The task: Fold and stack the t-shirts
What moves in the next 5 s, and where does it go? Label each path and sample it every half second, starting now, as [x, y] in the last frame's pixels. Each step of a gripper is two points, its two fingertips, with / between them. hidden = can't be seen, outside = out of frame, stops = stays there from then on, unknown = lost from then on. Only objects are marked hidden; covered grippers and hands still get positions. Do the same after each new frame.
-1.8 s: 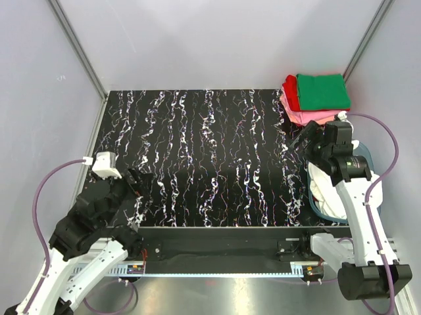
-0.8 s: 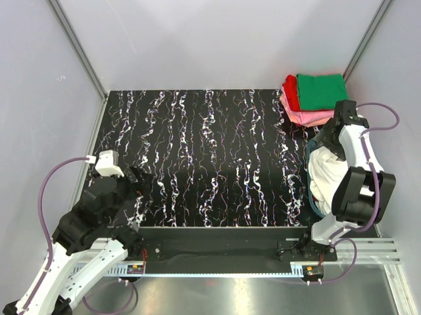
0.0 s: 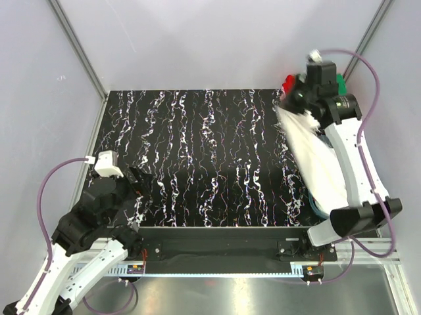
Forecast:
white t-shirt with robot arm print: [320, 163] [247, 165] [187, 167] [187, 167] [187, 167] [186, 167] [203, 171] [213, 174] stops
robot's left gripper: [127, 178]/[151, 174] [124, 178]/[147, 174] [124, 179]/[149, 172] [101, 180]/[127, 171] [96, 187]/[122, 177] [97, 187]/[123, 177] [126, 185]/[150, 177] [155, 204]/[174, 197] [136, 187]/[153, 174] [139, 176]/[154, 166] [137, 175]/[152, 164]
robot's right gripper: [278, 103]/[278, 103] [257, 81]/[272, 87] [251, 158]/[271, 167] [154, 202]/[175, 198] [149, 211]/[163, 206] [187, 209]/[187, 209] [255, 175]/[255, 175] [256, 146]/[256, 146] [247, 161]/[263, 163] [240, 198]/[260, 200] [248, 206]/[248, 206]

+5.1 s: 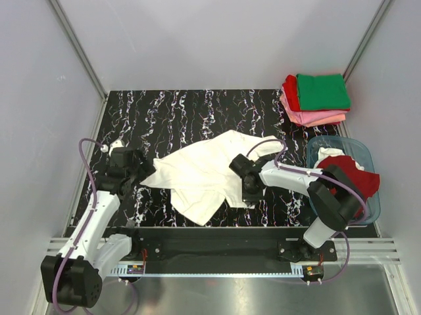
white t-shirt with robot arm print: [212, 175] [212, 173] [214, 171] [214, 171] [214, 171] [209, 170] [227, 159] [218, 182] [210, 178] [206, 169] [205, 169]
robot's left gripper: [137, 177]/[152, 167] [143, 176]/[155, 167] [148, 187]/[162, 178] [146, 194]/[160, 184] [153, 194]/[160, 189] [136, 147]/[136, 147] [100, 137]/[100, 137] [72, 124]/[72, 124] [116, 123]/[135, 114] [112, 134]/[134, 123] [135, 147]/[152, 137]
robot's right gripper: [250, 204]/[250, 204] [258, 145]/[258, 145] [272, 139]/[272, 139] [271, 140]/[271, 140] [271, 143]/[271, 143] [278, 134]/[278, 134] [337, 131]/[337, 131] [330, 97]/[330, 97] [246, 90]/[267, 90] [247, 96]/[268, 99] [231, 125]/[248, 128]

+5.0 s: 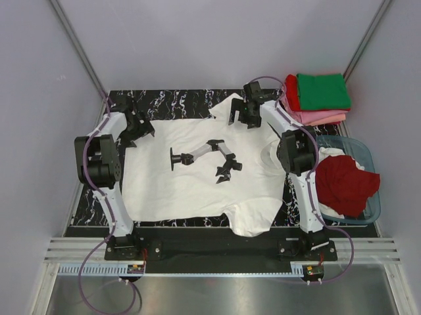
white t-shirt with robot arm print: [205, 169] [207, 159] [205, 154] [205, 153] [205, 153] [205, 153] [205, 153] [205, 153] [206, 154] [208, 149] [210, 142]
robot's left gripper: [136, 146]/[152, 136] [141, 131]/[153, 123] [135, 127]/[151, 117] [116, 185]/[130, 168] [119, 197]/[128, 181] [124, 196]/[129, 187] [126, 189]/[126, 189] [128, 188]/[128, 188] [132, 186]/[132, 186] [127, 173]/[127, 173] [128, 163]/[128, 163]
robot's right gripper: [230, 124]/[248, 127] [237, 107]/[252, 113] [238, 103]/[252, 110] [240, 128]/[258, 135] [245, 175]/[263, 183] [250, 178]/[268, 187] [257, 202]/[273, 212] [251, 212]/[259, 216] [259, 210]/[259, 210] [265, 185]/[265, 185] [264, 147]/[264, 147]

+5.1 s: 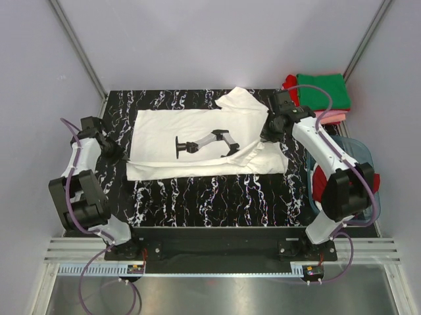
white t-shirt with robot arm print: [210, 140] [210, 137] [210, 137] [210, 137] [210, 137] [210, 137] [210, 137] [210, 137] [210, 137] [211, 145] [213, 155]
robot's left gripper: [127, 160]/[127, 160] [131, 145]/[133, 142] [121, 148]/[134, 138] [129, 175]/[142, 166] [130, 172]/[144, 164] [130, 172]/[144, 164] [127, 177]/[140, 167] [128, 178]/[138, 167] [132, 173]/[133, 171] [124, 170]/[124, 170] [111, 189]/[124, 171]
robot's right gripper: [263, 141]/[263, 141] [258, 127]/[260, 128] [258, 125]/[271, 131] [239, 151]/[248, 155] [238, 146]/[243, 148] [231, 122]/[235, 123] [238, 133]/[255, 139] [267, 162]/[283, 171] [272, 159]/[280, 164] [281, 166]/[282, 167] [282, 167]/[298, 179]

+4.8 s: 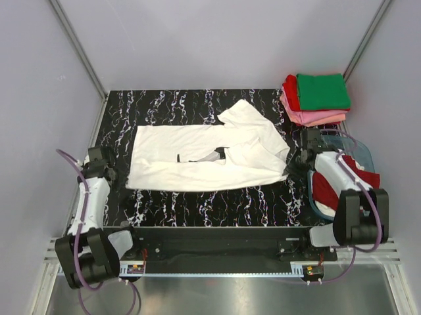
robot's left gripper: [124, 184]/[125, 182] [104, 159]/[119, 142] [120, 141]/[131, 127] [123, 141]/[134, 127] [123, 141]/[134, 127] [133, 135]/[143, 124] [139, 131]/[147, 124] [143, 128]/[143, 128] [144, 128]/[144, 128] [142, 120]/[142, 120] [143, 129]/[143, 128]
robot's right gripper: [284, 174]/[287, 176] [280, 120]/[298, 132] [252, 94]/[262, 101] [245, 97]/[254, 103] [243, 104]/[245, 106] [243, 108]/[243, 108] [245, 109]/[245, 109] [245, 109]/[245, 109] [244, 112]/[244, 112] [246, 105]/[246, 105] [251, 111]/[251, 111]

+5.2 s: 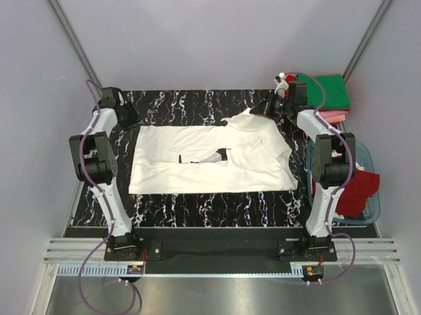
white t-shirt with robot arm print: [214, 157] [214, 157] [214, 157] [214, 157] [214, 157] [214, 157] [214, 157] [214, 157] [214, 157] [213, 160] [212, 166]
robot's left gripper: [135, 127]/[142, 122] [137, 125]/[143, 120] [140, 127]/[146, 123] [139, 128]/[144, 125] [143, 127]/[143, 127] [138, 128]/[145, 124] [142, 123]/[150, 121] [137, 129]/[147, 127] [143, 127]/[143, 127] [141, 138]/[141, 138] [137, 139]/[137, 139]
robot's right gripper: [251, 112]/[251, 112] [250, 113]/[250, 113] [250, 113]/[250, 113] [250, 113]/[250, 113] [250, 113]/[250, 113] [250, 111]/[250, 111] [250, 111]/[250, 111] [251, 110]/[251, 110] [251, 110]/[251, 110] [254, 120]/[254, 120] [259, 138]/[259, 138]

